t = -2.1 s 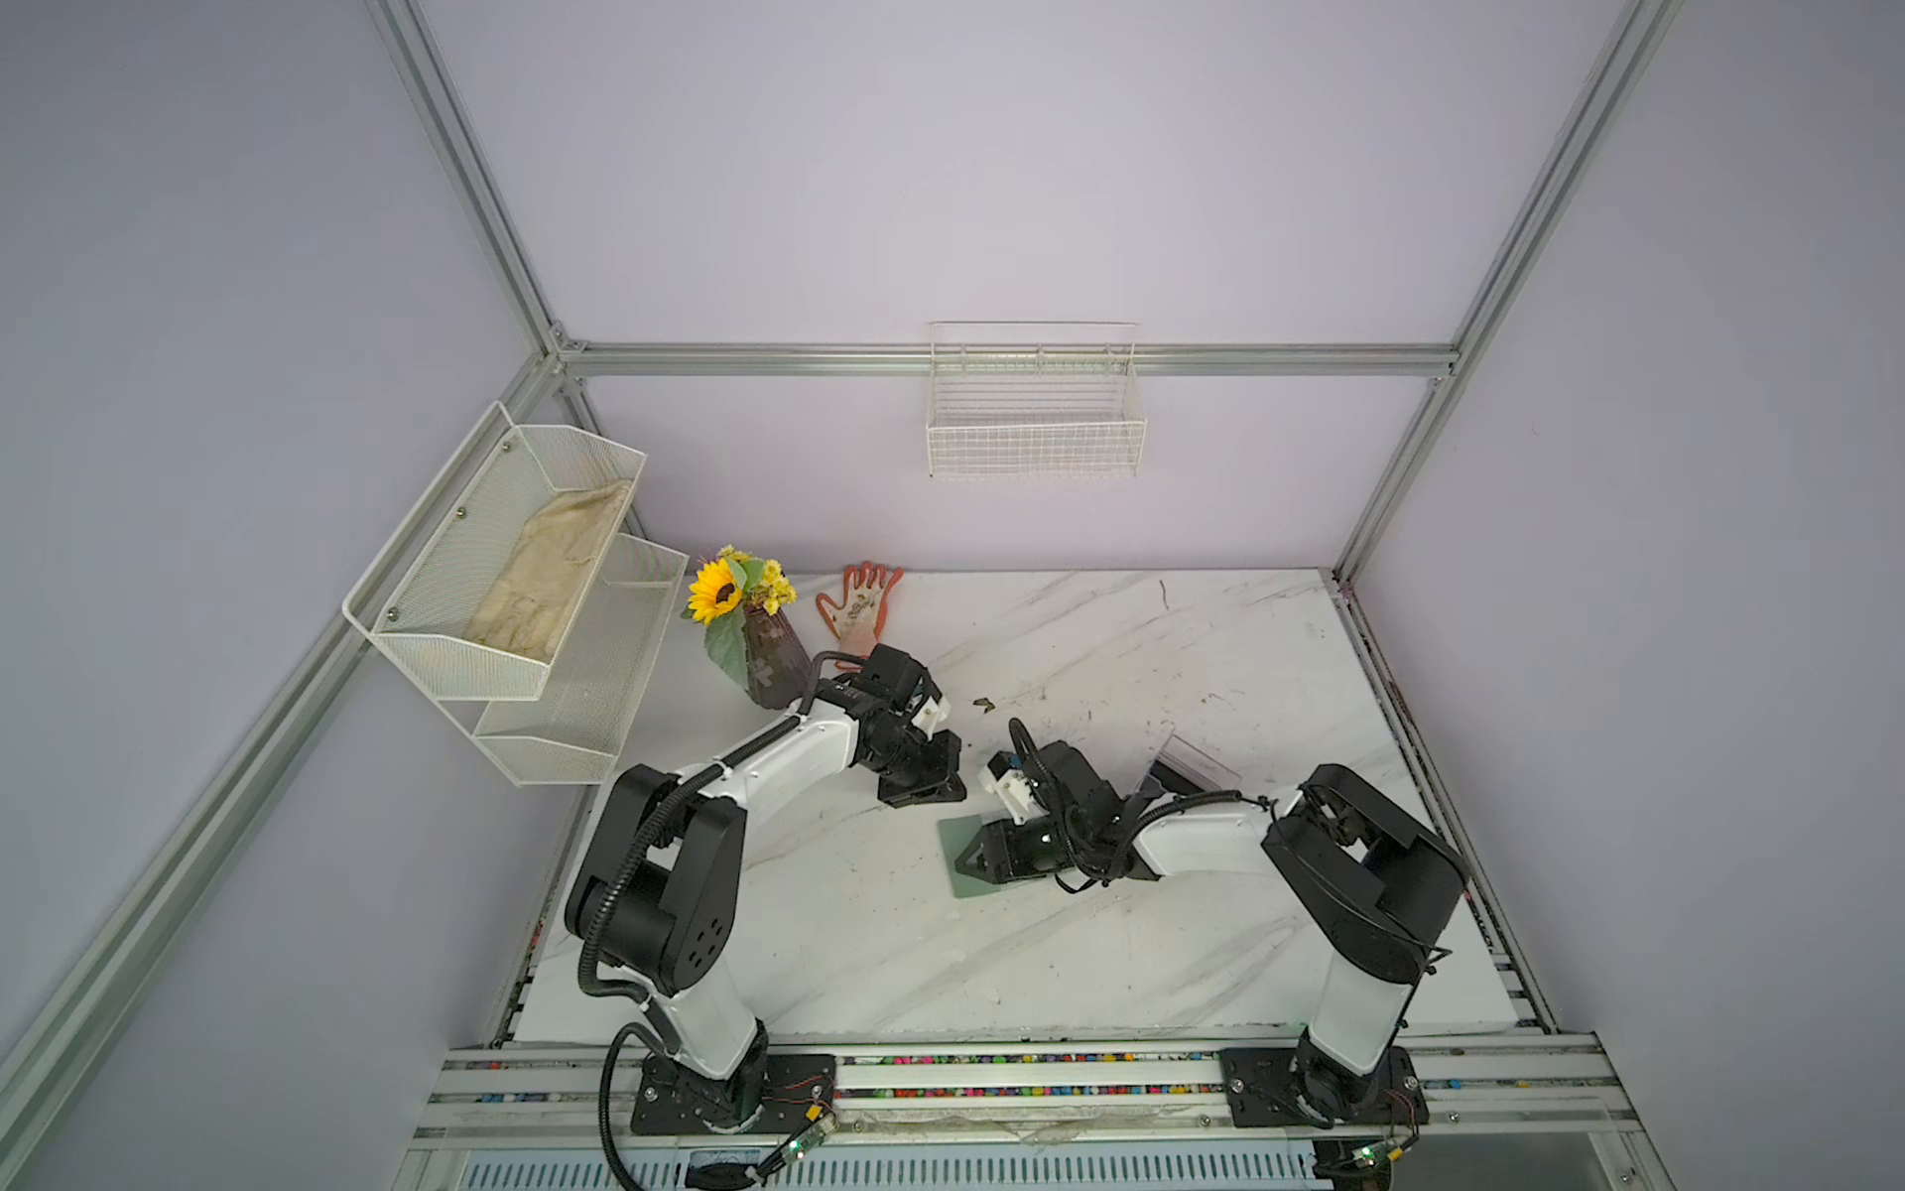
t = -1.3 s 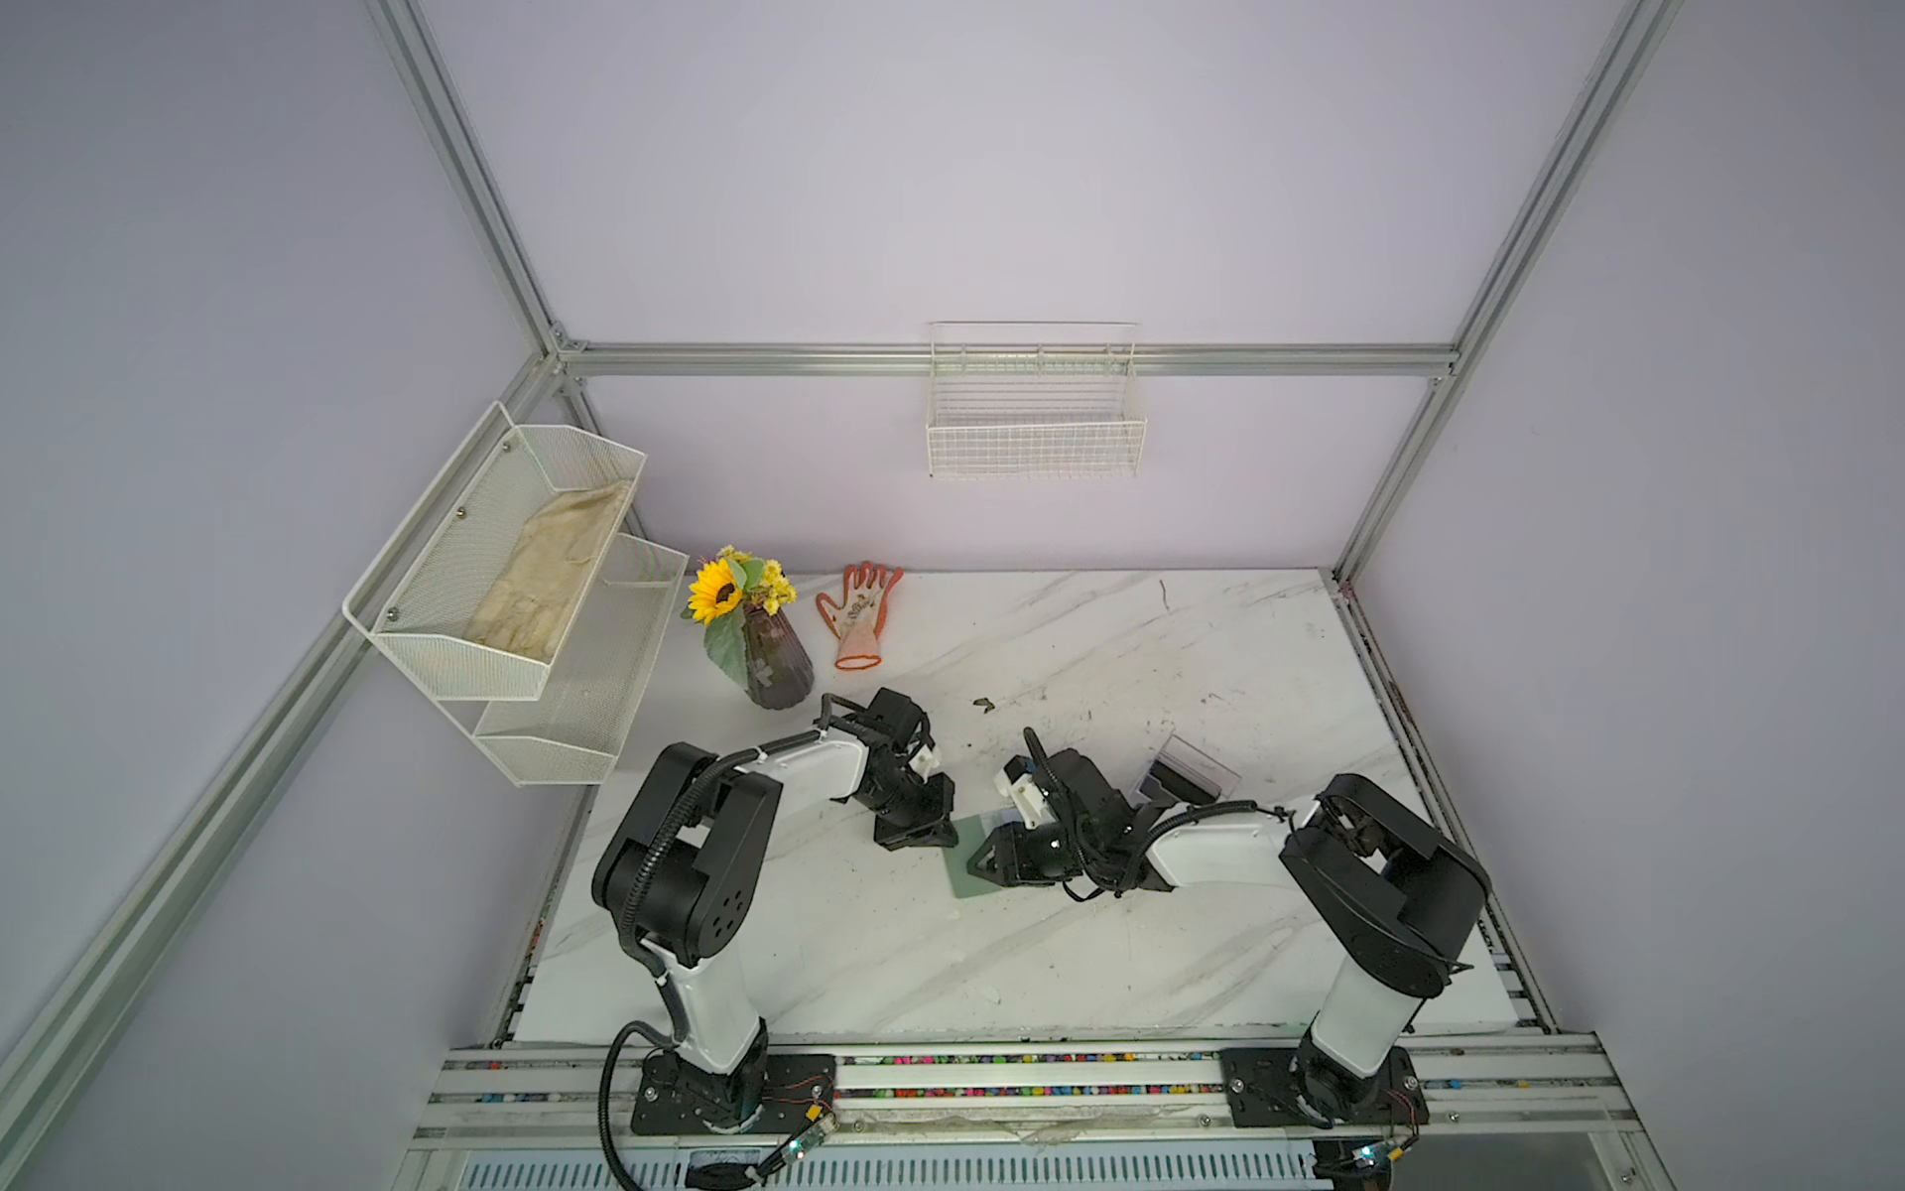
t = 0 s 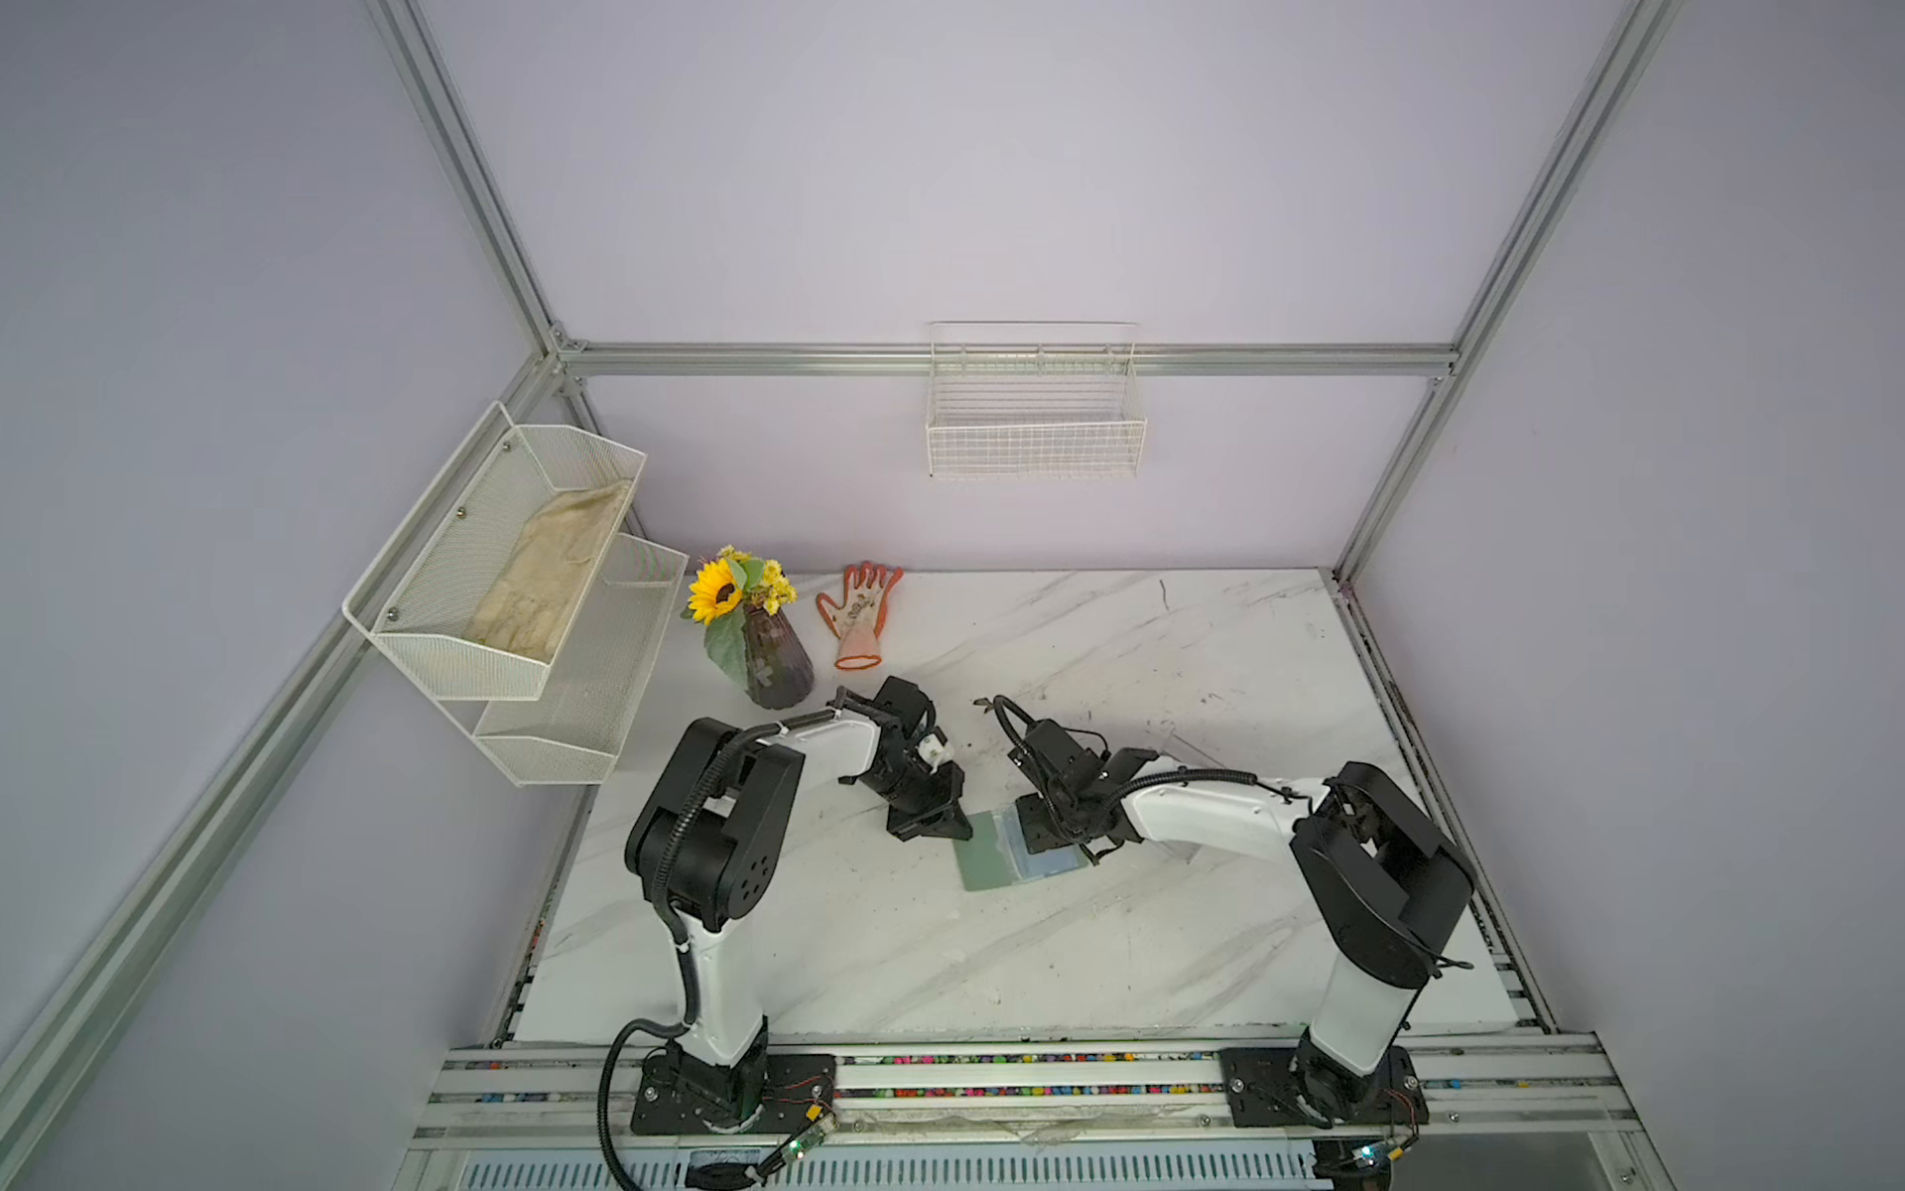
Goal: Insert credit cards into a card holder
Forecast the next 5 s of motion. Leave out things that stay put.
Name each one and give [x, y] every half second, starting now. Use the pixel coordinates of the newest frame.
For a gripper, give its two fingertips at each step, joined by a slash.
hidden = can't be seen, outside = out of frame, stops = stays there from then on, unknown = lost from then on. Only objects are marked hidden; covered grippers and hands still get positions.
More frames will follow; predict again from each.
robot's left gripper: [972, 834]/[972, 834] [972, 834]/[972, 834] [972, 834]/[972, 834] [972, 834]/[972, 834] [972, 834]/[972, 834] [972, 834]/[972, 834] [973, 835]/[973, 835] [973, 835]/[973, 835] [973, 835]/[973, 835] [973, 833]/[973, 833] [985, 765]/[985, 765]
robot's right gripper: [1025, 827]/[1058, 819] [1026, 828]/[1054, 820] [1024, 833]/[1047, 828] [1013, 836]/[1033, 831] [1015, 837]/[1031, 833] [1021, 837]/[1028, 836] [1019, 828]/[1021, 827] [1014, 828]/[1016, 828] [978, 846]/[996, 840] [966, 836]/[991, 828] [1003, 841]/[1022, 837]

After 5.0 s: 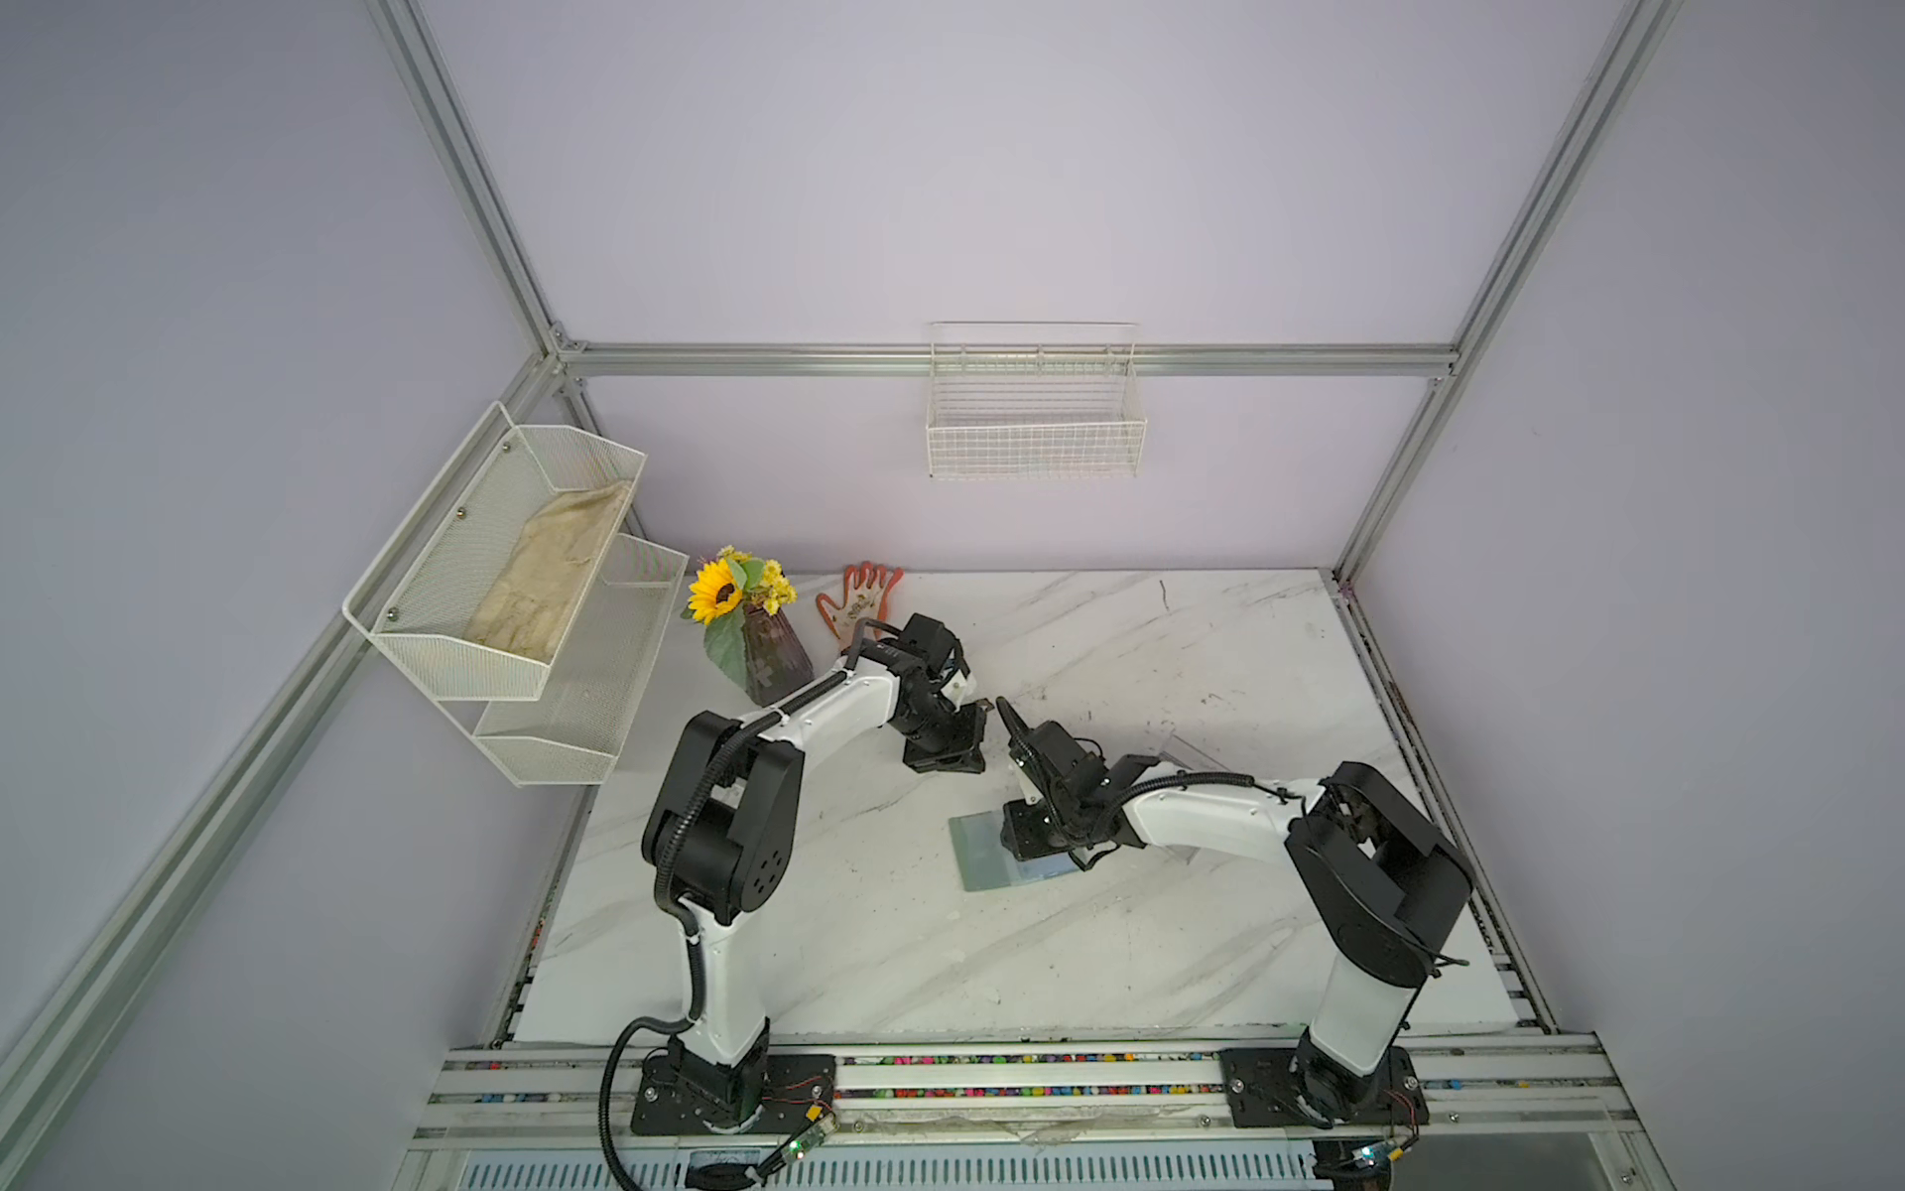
robot's left gripper: [985, 768]/[985, 768] [982, 803]/[982, 803] [975, 834]/[975, 834] stops
robot's right gripper: [1001, 839]/[1020, 835] [1008, 840]/[1023, 837] [1008, 841]/[1022, 838] [1016, 840]/[1032, 837] [1124, 743]/[1156, 739] [1159, 762]/[1189, 748] [1164, 779]/[1192, 764] [1167, 782]/[1195, 768] [1164, 760]/[1195, 752] [1171, 755]/[1200, 749] [1184, 762]/[1197, 758]

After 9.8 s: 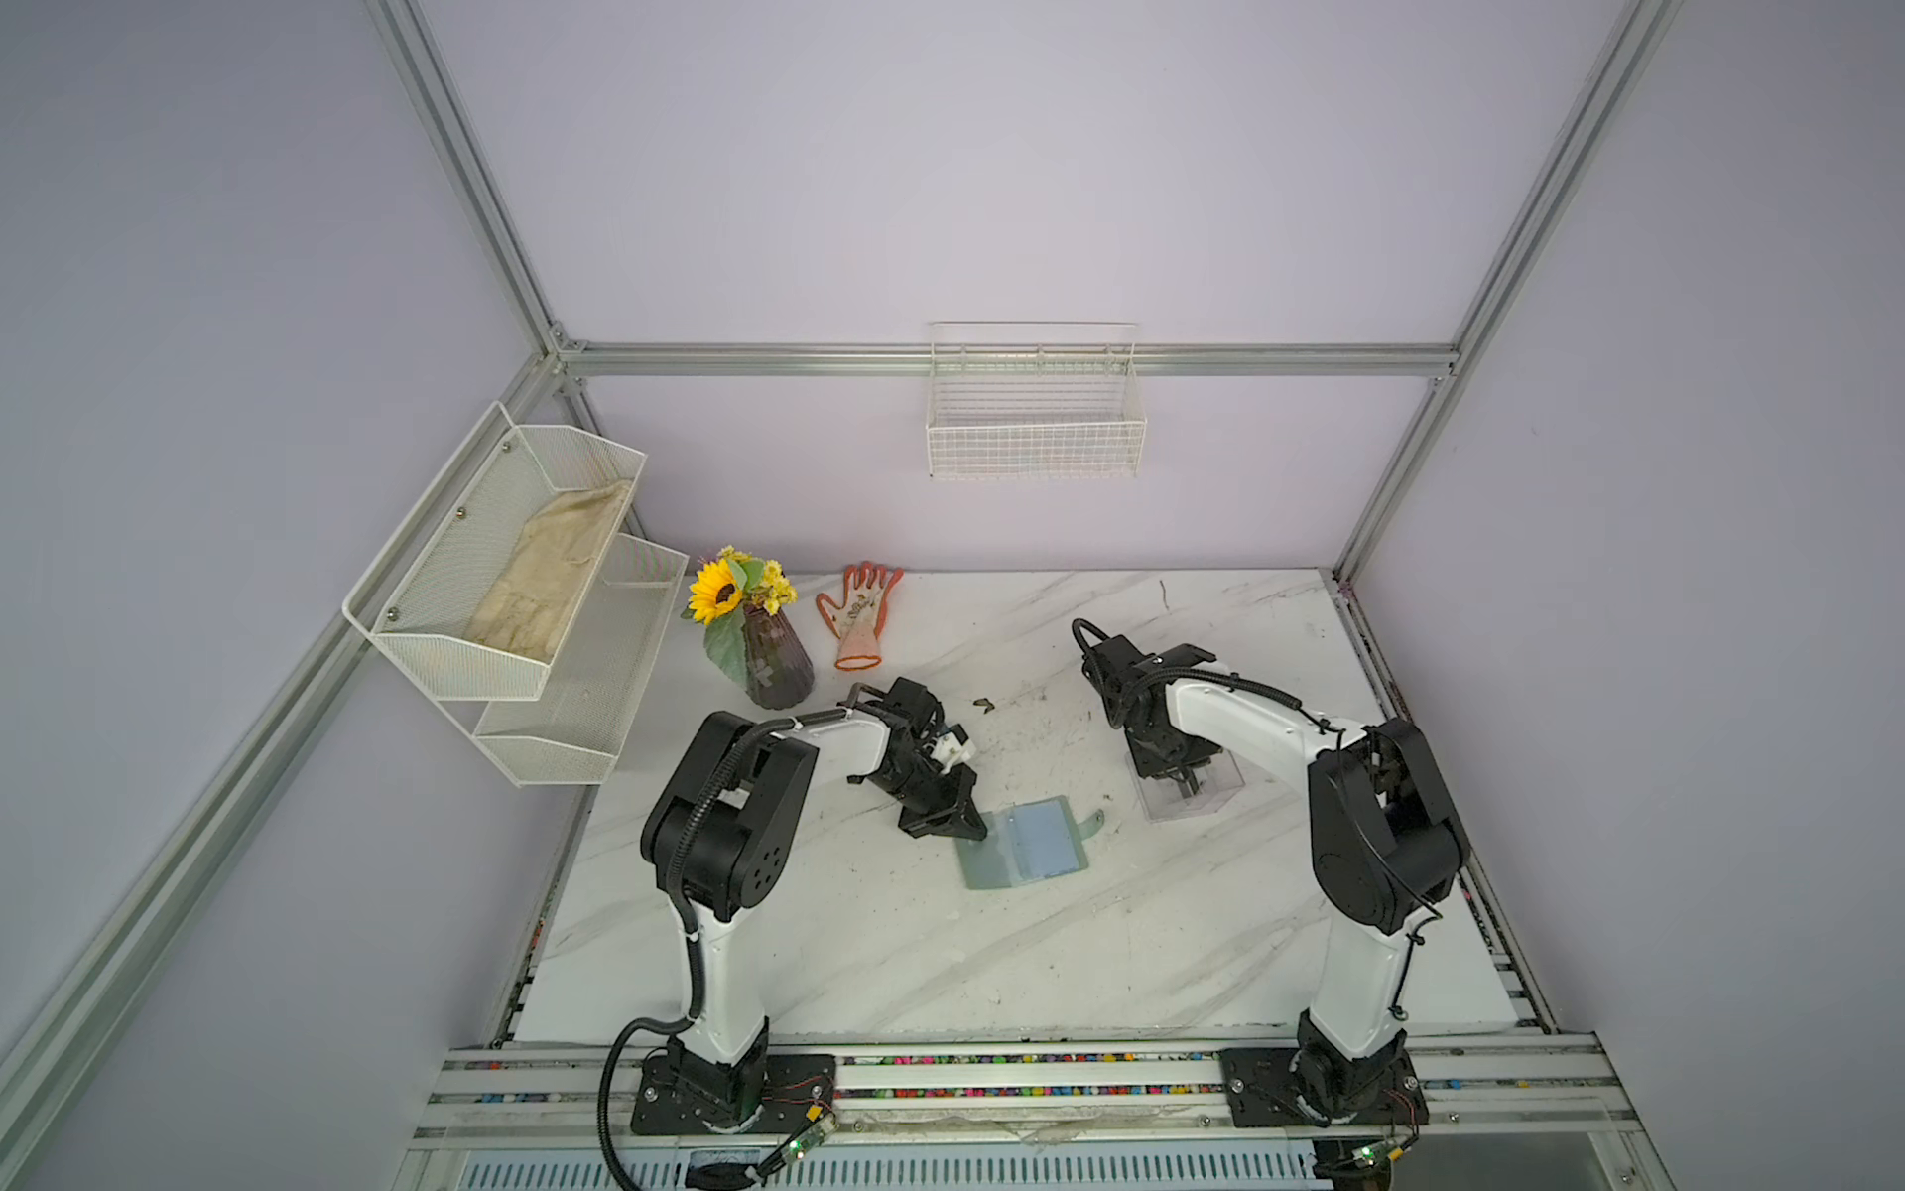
robot's right gripper: [1183, 761]/[1195, 757] [1191, 760]/[1202, 756] [1204, 759]/[1212, 756] [1208, 758]/[1212, 756] [1209, 758]/[1211, 758] [1209, 760]/[1210, 759] [1208, 760]/[1209, 760] [1206, 760]/[1206, 760] [1207, 759]/[1207, 759] [1214, 762]/[1214, 762] [1224, 757]/[1224, 757]

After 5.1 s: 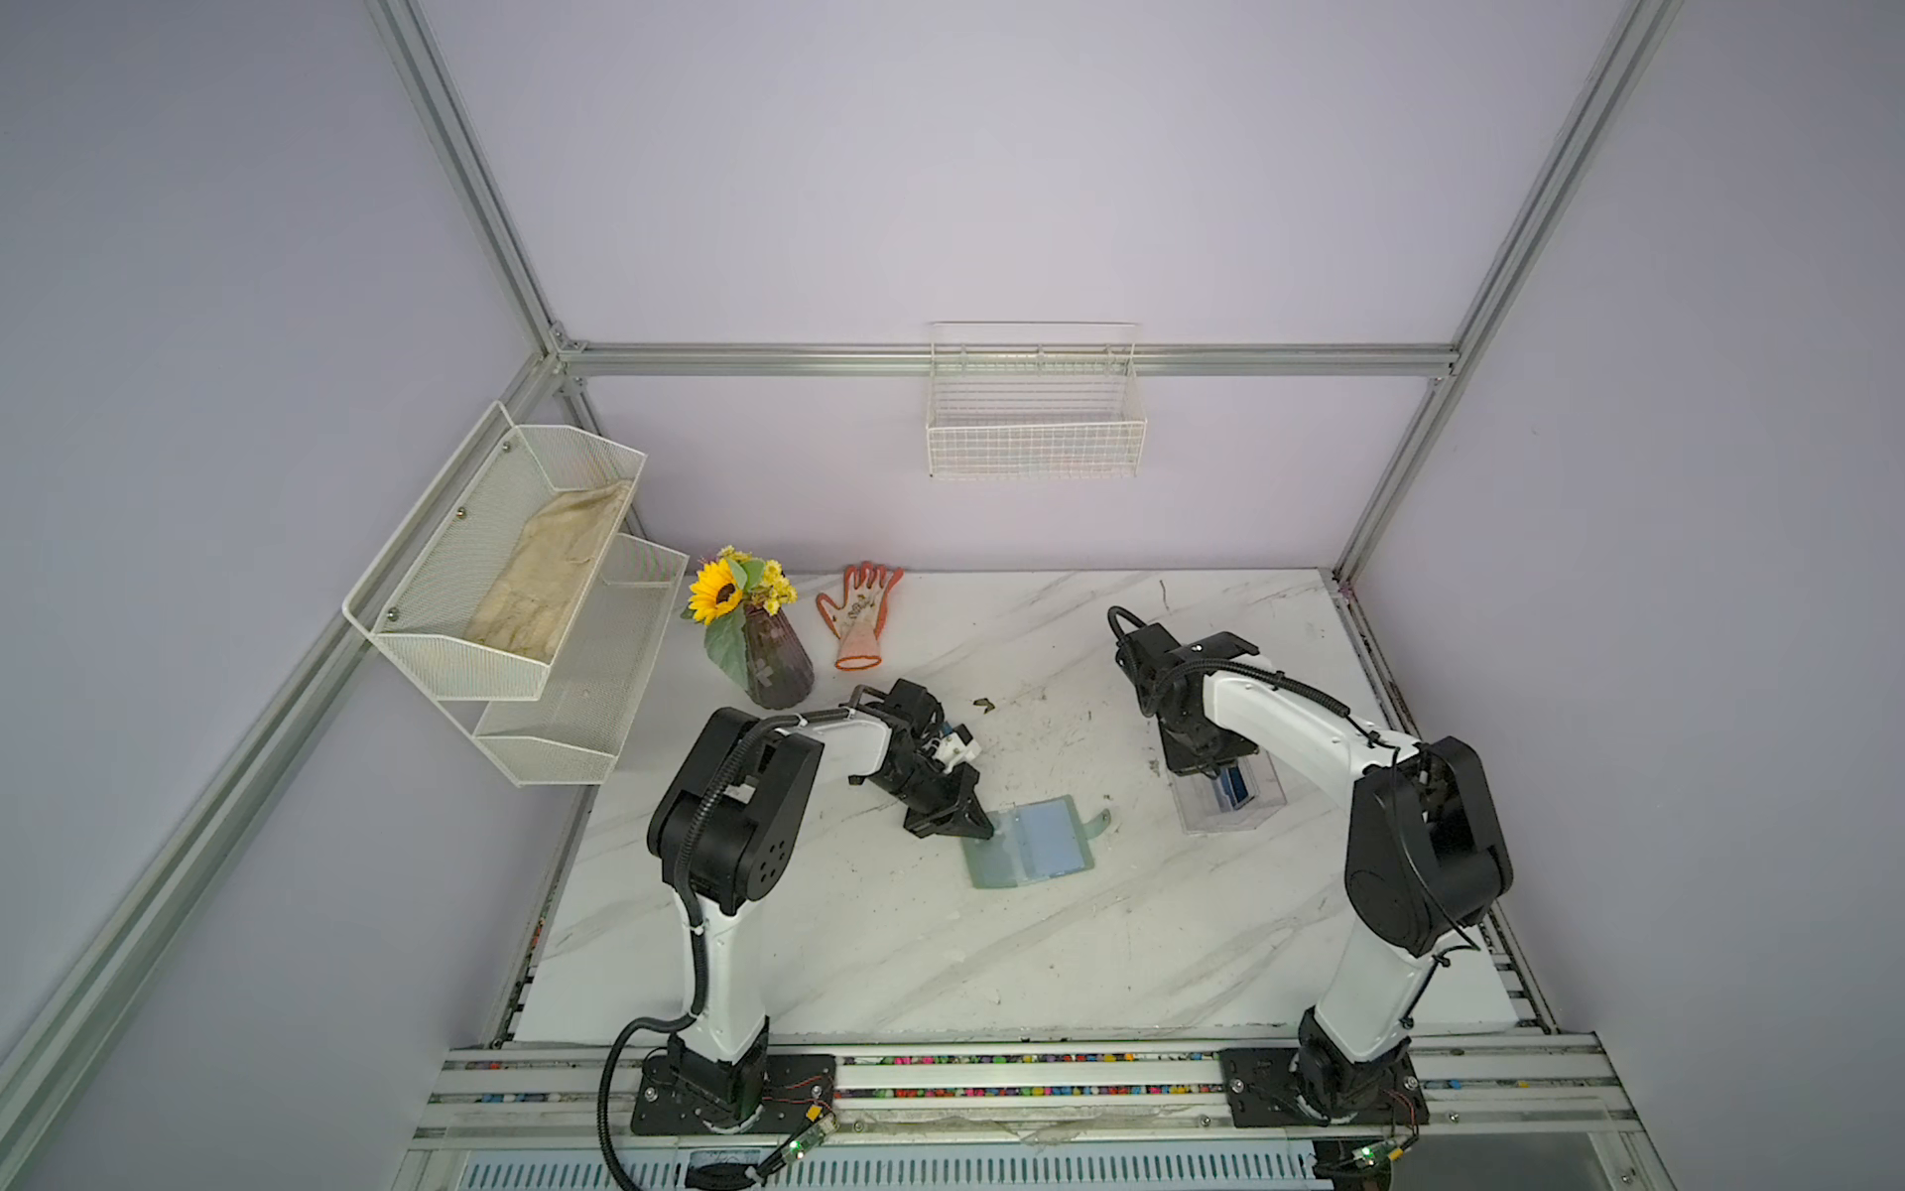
black credit card: [1217, 777] [1194, 747] [1131, 761] [1042, 804] [1036, 828] [1033, 840] [1030, 834] [1034, 831] [1037, 839] stops
robot's right gripper: [1225, 756]/[1226, 756] [1211, 746]/[1211, 746] [1126, 736]/[1126, 736] [1051, 795]/[1051, 795] [1043, 820]/[1043, 820] [1040, 830]/[1040, 830] [1040, 826]/[1040, 826] [1048, 834]/[1048, 834] stops

